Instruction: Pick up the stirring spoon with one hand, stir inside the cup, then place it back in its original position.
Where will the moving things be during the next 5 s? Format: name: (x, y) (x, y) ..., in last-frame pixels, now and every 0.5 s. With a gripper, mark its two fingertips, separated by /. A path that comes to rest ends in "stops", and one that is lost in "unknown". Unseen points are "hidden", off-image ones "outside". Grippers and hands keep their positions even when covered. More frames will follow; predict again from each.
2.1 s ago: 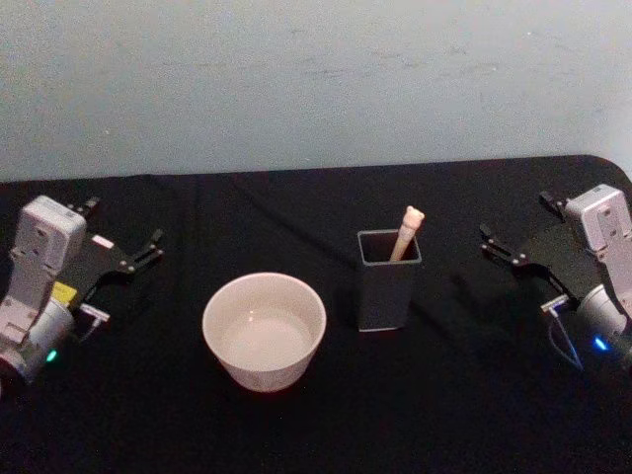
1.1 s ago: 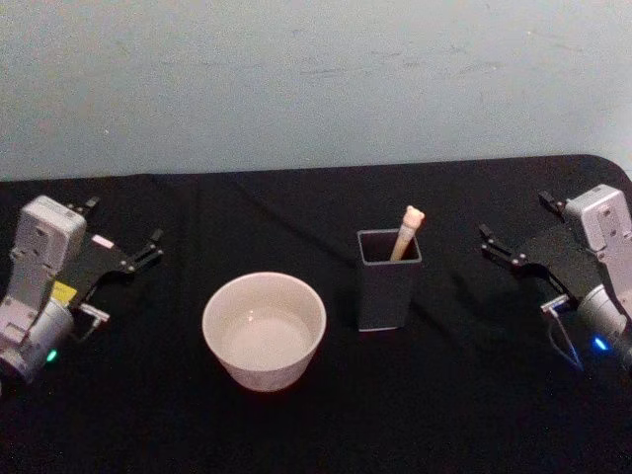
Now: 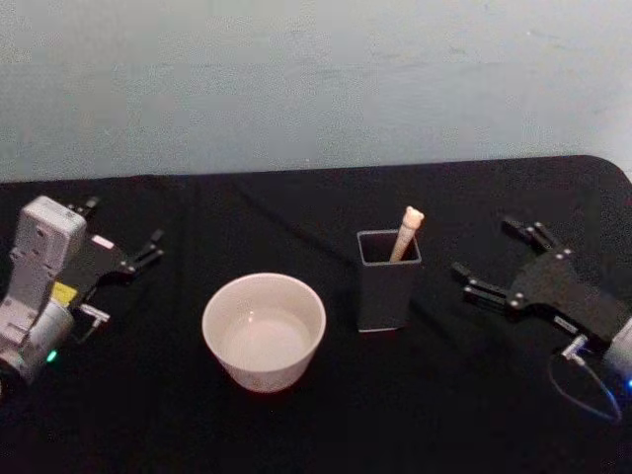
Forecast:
metal spoon with beige handle: (394, 261) (394, 261) (394, 261) (394, 261) (394, 261) (394, 261) (395, 261) (399, 260) (400, 260) (402, 249) (409, 216)
robot's right gripper: (457, 267)/(505, 224) (412, 254)/(457, 217) (395, 229)/(439, 201) (390, 225)/(433, 200) (390, 227)/(433, 203) (390, 227)/(434, 202) (395, 222)/(426, 205) (407, 217)/(418, 211) (408, 217)/(418, 212) (406, 215)/(417, 210) (423, 171)/(433, 167)

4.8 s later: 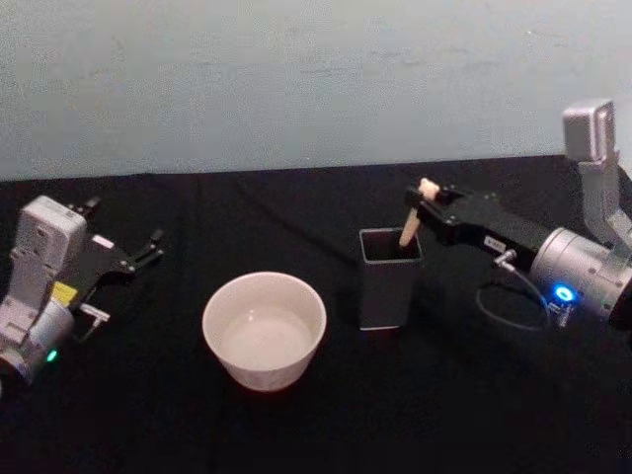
metal spoon with beige handle: (404, 241) (417, 179) (380, 180) (334, 230) (307, 298) (269, 318) (254, 287) (283, 269) (291, 300) (266, 302) (268, 283)
robot's right gripper: (414, 192)/(425, 186) (440, 125)/(450, 122) (419, 94)/(429, 91) (346, 177)/(355, 171) (313, 250)/(322, 240) (272, 281)/(280, 269) (250, 242)/(260, 233) (281, 211)/(292, 203) (293, 254)/(302, 244) (260, 268)/(269, 258) (262, 226)/(272, 218)

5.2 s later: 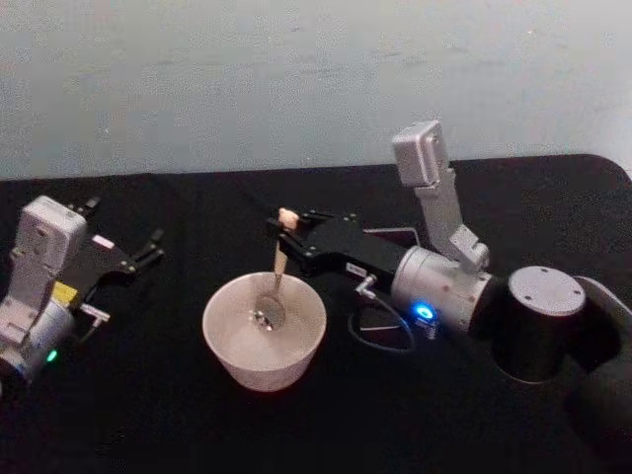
metal spoon with beige handle: (278, 272) (291, 303) (262, 307) (263, 270) (303, 263) (290, 306) (273, 288) (293, 246) (336, 204) (399, 158) (429, 179)
robot's right gripper: (276, 223)/(286, 215) (297, 255)/(306, 246) (260, 266)/(270, 256) (257, 219)/(268, 211) (305, 215)/(315, 207) (290, 260)/(299, 250) (266, 231)/(276, 223) (297, 199)/(308, 194) (348, 141)/(359, 139) (428, 100)/(438, 100) (462, 121)/(472, 120)

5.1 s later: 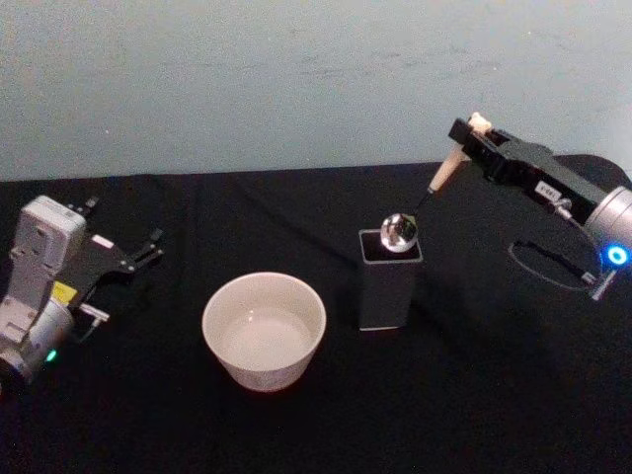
metal spoon with beige handle: (436, 184) (418, 207) (406, 236) (400, 254) (400, 259) stops
robot's right gripper: (461, 128)/(471, 127) (439, 155)/(449, 153) (418, 186)/(429, 183) (410, 209)/(421, 205) (408, 219)/(418, 215) (408, 218)/(418, 214) (402, 218)/(422, 211) (391, 222)/(432, 207) (392, 212)/(438, 195) (452, 127)/(514, 117) (460, 216)/(519, 199)

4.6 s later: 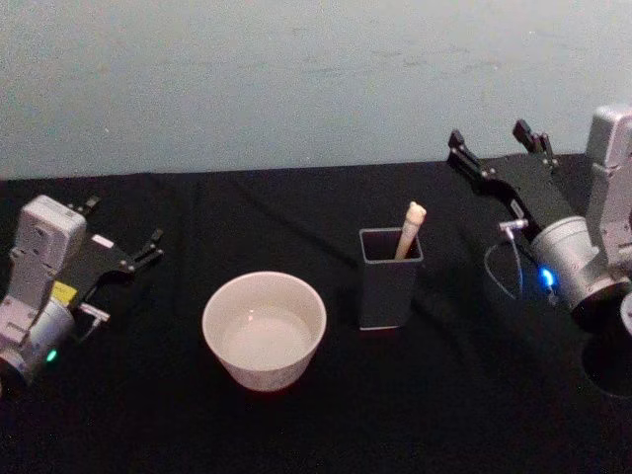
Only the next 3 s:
robot's right gripper: (459, 139)/(521, 128) (459, 224)/(517, 206) stops

